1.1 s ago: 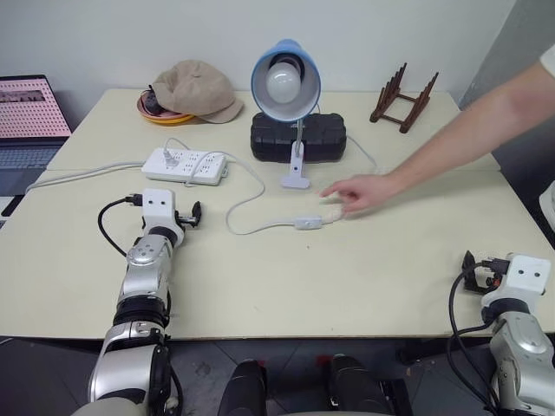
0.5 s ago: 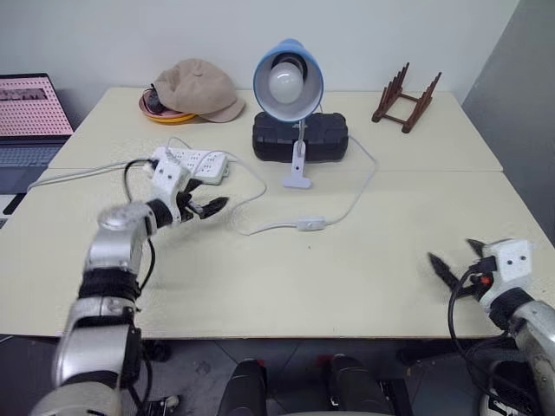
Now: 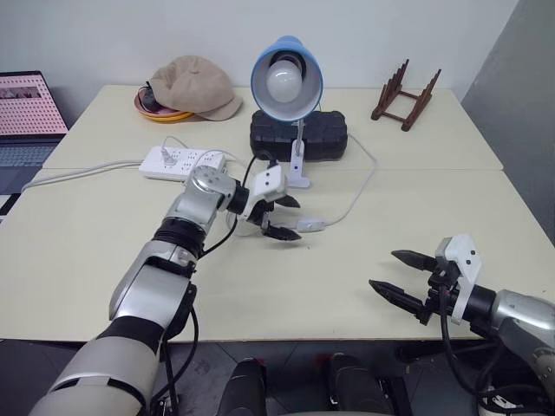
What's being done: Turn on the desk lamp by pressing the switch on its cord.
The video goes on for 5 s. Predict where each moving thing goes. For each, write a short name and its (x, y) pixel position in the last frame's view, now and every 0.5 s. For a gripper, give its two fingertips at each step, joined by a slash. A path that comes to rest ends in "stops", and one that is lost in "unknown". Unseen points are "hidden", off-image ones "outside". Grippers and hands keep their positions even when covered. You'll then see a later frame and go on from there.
white inline cord switch: (310, 224) (311, 226) (318, 226) (334, 215) (346, 220) (350, 219) (353, 219) (356, 221) (349, 219) stops
left gripper: (302, 237)/(301, 206) (307, 239)/(305, 217) (312, 230)/(308, 221) (326, 221)/(320, 214) (337, 227)/(333, 224) (340, 225)/(337, 222) (342, 226)/(339, 223) (345, 229)/(341, 225) (341, 227)/(336, 224) stops
right gripper: (369, 280)/(391, 252) (370, 283)/(399, 260) (370, 275)/(399, 255) (356, 244)/(376, 237) (342, 216)/(348, 219) (336, 213)/(342, 218) (339, 216)/(345, 220) stops

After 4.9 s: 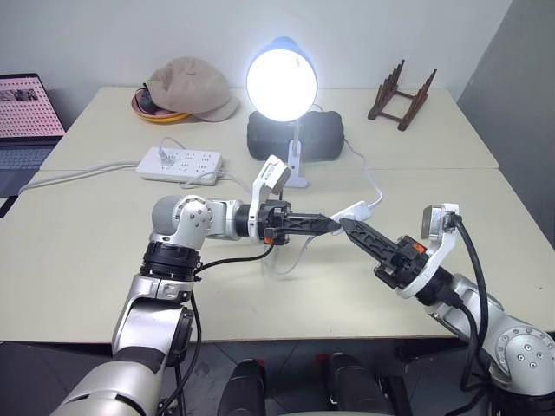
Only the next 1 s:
white inline cord switch: (350, 217) (349, 221) (334, 220)
left gripper: (341, 226)/(336, 223) (340, 230)/(336, 226) (330, 229)/(323, 220)
right gripper: (339, 219)/(344, 221) (340, 222)/(345, 223) (372, 284)/(399, 256)

